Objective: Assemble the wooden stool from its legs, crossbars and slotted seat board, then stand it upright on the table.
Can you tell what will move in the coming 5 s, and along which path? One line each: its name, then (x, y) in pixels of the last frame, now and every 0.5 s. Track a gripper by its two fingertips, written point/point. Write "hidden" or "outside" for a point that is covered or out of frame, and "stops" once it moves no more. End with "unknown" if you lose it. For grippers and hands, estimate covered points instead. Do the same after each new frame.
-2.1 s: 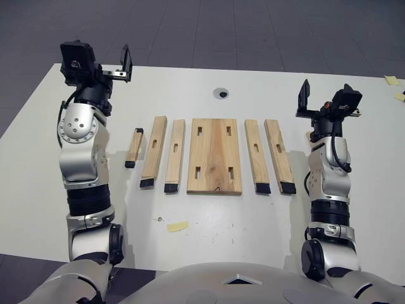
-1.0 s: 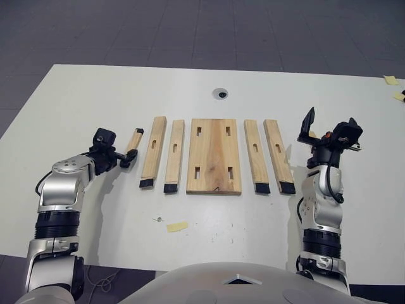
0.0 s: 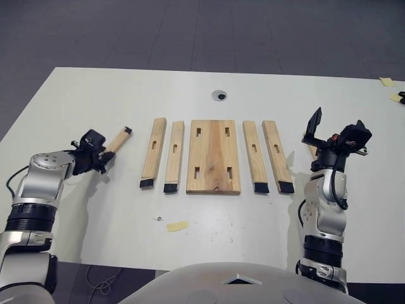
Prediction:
short wooden crossbar with black ends: (116, 143) (195, 113) (212, 118) (216, 124) (234, 128) (256, 131) (278, 134) (281, 135) (284, 135) (287, 135) (288, 131)
slotted wooden leg: (255, 156) (257, 156) (257, 156) (257, 156) (258, 155) (260, 155) (262, 155) (269, 154) (276, 154) (281, 153) (281, 153)
slotted wooden leg: (278, 156) (279, 156) (280, 156) (280, 156) (280, 156) (280, 156) (280, 156) (287, 155) (295, 154) (301, 154) (302, 153)
left gripper: (104, 148)/(115, 154) (182, 118)/(190, 128) (202, 118)/(209, 129) (206, 124)/(213, 136) (182, 116)/(198, 124) (150, 105)/(180, 107) (119, 94)/(161, 91) (122, 96)/(163, 93) (125, 97)/(165, 96) (129, 98)/(168, 97) (136, 96)/(174, 96)
right gripper: (320, 107)/(360, 120) (244, 71)/(258, 79) (222, 75)/(232, 82) (228, 92)/(238, 98) (246, 100)/(257, 104) (267, 105)/(279, 109) (288, 110)/(300, 114) (288, 109)/(299, 111) (289, 108)/(299, 109) (292, 89)/(305, 88) (299, 28)/(327, 28)

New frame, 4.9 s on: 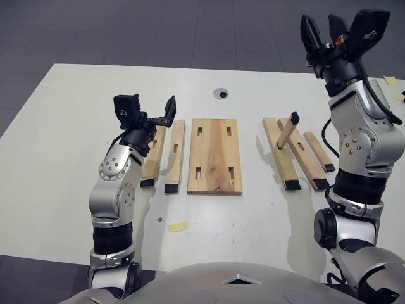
short wooden crossbar with black ends: (288, 130) (289, 133) (290, 133) (293, 132) (293, 132) (293, 132) (291, 132) (287, 132) (289, 120) (270, 80) (218, 98)
slotted wooden leg: (281, 153) (281, 153) (282, 154) (282, 154) (282, 154) (281, 154) (280, 154) (280, 154) (278, 141) (248, 94) (199, 101)
left gripper: (136, 96)/(174, 96) (137, 97)/(175, 96) (138, 97)/(176, 96) (139, 98)/(177, 97) (116, 123)/(153, 124) (105, 128)/(142, 130) (105, 123)/(142, 125) (114, 127)/(150, 130) (120, 119)/(155, 121) (146, 75)/(176, 76) (192, 68)/(202, 66)
right gripper: (304, 16)/(332, 15) (279, 77)/(309, 80) (275, 69)/(304, 75) (283, 56)/(306, 68) (307, 88)/(328, 96) (295, 125)/(319, 130) (267, 160)/(294, 162) (273, 168)/(296, 169) (275, 159)/(294, 157) (250, 125)/(270, 119) (213, 136)/(230, 122)

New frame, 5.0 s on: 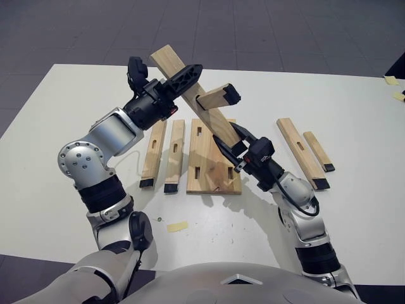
short wooden crossbar with black ends: (218, 98) (216, 100) (211, 102) (206, 103) (198, 123) (187, 132) (182, 134) (181, 141) (175, 140) (173, 137) (179, 145)
slotted wooden seat board: (215, 156) (215, 156) (214, 156) (213, 156) (206, 158) (201, 160) stops
slotted wooden leg: (199, 101) (202, 102) (188, 99) (175, 96) (166, 114) (156, 126) (150, 129) (147, 133) (139, 132) (137, 131) (144, 138)
left gripper: (192, 68)/(202, 66) (189, 72)/(200, 71) (175, 67)/(186, 65) (161, 62)/(173, 58) (154, 81)/(166, 78) (144, 95)/(154, 93) (134, 100)/(145, 97) (131, 108)/(142, 106) (123, 109)/(134, 107) (118, 108)/(129, 106) (128, 118)/(140, 117)
right gripper: (213, 136)/(230, 122) (216, 134)/(233, 121) (225, 147)/(246, 131) (234, 160)/(260, 141) (228, 175)/(252, 153) (224, 180)/(247, 157) (228, 177)/(253, 155) (233, 173)/(258, 151) (236, 171)/(261, 149) stops

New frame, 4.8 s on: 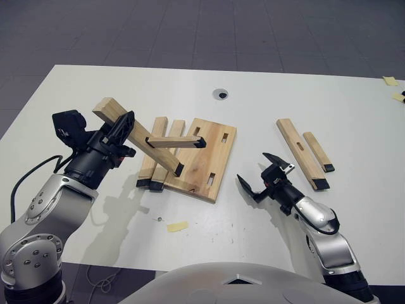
short wooden crossbar with black ends: (176, 142) (185, 151) (193, 160) (202, 167) (214, 171) (224, 174) stops
slotted wooden leg: (152, 151) (152, 152) (152, 152) (152, 152) (151, 151) (150, 151) (151, 151) (151, 151) (147, 149) (144, 147) (143, 147)
slotted wooden seat board: (201, 160) (205, 161) (208, 163) (212, 164) (214, 165) stops
slotted wooden leg: (140, 137) (149, 140) (157, 142) (165, 147) (173, 159) (180, 170) stops
left gripper: (122, 114)/(133, 111) (136, 124)/(150, 125) (151, 134)/(168, 139) (161, 140)/(182, 150) (156, 134)/(181, 150) (153, 126)/(182, 148) (130, 131)/(159, 149) (123, 139)/(152, 155) (122, 144)/(151, 159) (119, 139)/(148, 154) (121, 145)/(148, 160)
right gripper: (237, 175)/(263, 153) (237, 173)/(263, 151) (237, 171)/(263, 149) (240, 168)/(266, 147) (256, 162)/(284, 145) (273, 157)/(306, 146) (273, 151)/(307, 139) (272, 149)/(306, 137) (270, 150)/(303, 138) (267, 150)/(300, 138) (265, 149)/(299, 138)

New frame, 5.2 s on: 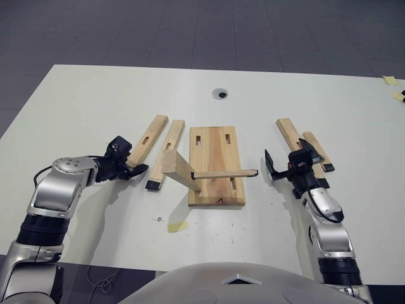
slotted wooden leg: (143, 147) (140, 151) (147, 127) (157, 117) (165, 124) (159, 126) (155, 129) (173, 117) (230, 52) (243, 60) (256, 67)
slotted wooden leg: (180, 170) (180, 170) (181, 170) (181, 170) (181, 170) (181, 170) (181, 170) (181, 170) (179, 172) (176, 175) (173, 179)
left gripper: (123, 151)/(149, 166) (116, 163)/(128, 174) (131, 131)/(143, 139) (141, 116)/(157, 122) (144, 123)/(162, 132) (142, 130)/(159, 140) (140, 136)/(156, 147) (152, 131)/(164, 138) (199, 88)/(208, 86) (205, 100)/(214, 98) (211, 112)/(220, 111)
right gripper: (265, 149)/(299, 138) (266, 155)/(301, 146) (274, 128)/(310, 120) (276, 114)/(309, 108) (272, 119)/(302, 115) (270, 123)/(301, 119) (270, 127)/(301, 123) (272, 117)/(301, 116) (276, 71)/(295, 80) (276, 39)/(309, 43) (275, 6)/(323, 7)

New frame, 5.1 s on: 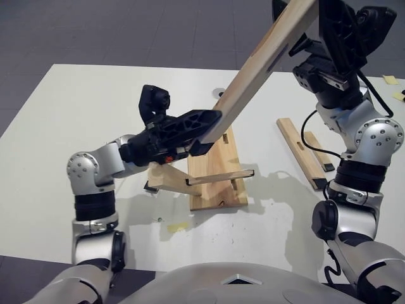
short wooden crossbar with black ends: (220, 177) (219, 181) (218, 185) (216, 188) (216, 188) (216, 188) (220, 190) (239, 179) (246, 146) (247, 132) (247, 130)
slotted wooden leg: (258, 68) (261, 71) (263, 73) (266, 76) (298, 84) (321, 118) (316, 121) (324, 109) (304, 111) (284, 114) (281, 106)
slotted wooden seat board: (215, 168) (214, 170) (214, 172) (213, 175) (213, 175) (213, 175) (213, 176) (225, 172) (220, 151) (221, 141) (221, 140)
slotted wooden leg: (172, 180) (171, 180) (170, 180) (170, 180) (170, 180) (170, 180) (172, 182) (195, 176) (212, 151) (217, 142) (217, 141)
left gripper: (212, 115)/(221, 114) (217, 107)/(221, 100) (222, 100)/(221, 85) (227, 92)/(221, 71) (189, 75)/(175, 75) (177, 158)/(181, 201) (192, 166)/(196, 197) (215, 159)/(222, 182) (225, 130)/(237, 147) (227, 119)/(241, 133) (227, 118)/(241, 131)
right gripper: (275, 0)/(326, 0) (279, 0)/(318, 0) (283, 0)/(310, 0) (287, 0)/(302, 0) (325, 28)/(331, 26) (348, 73)/(346, 70) (340, 76)/(337, 72) (349, 66)/(344, 62) (318, 67)/(308, 69) (289, 74)/(278, 78) (286, 63)/(275, 68)

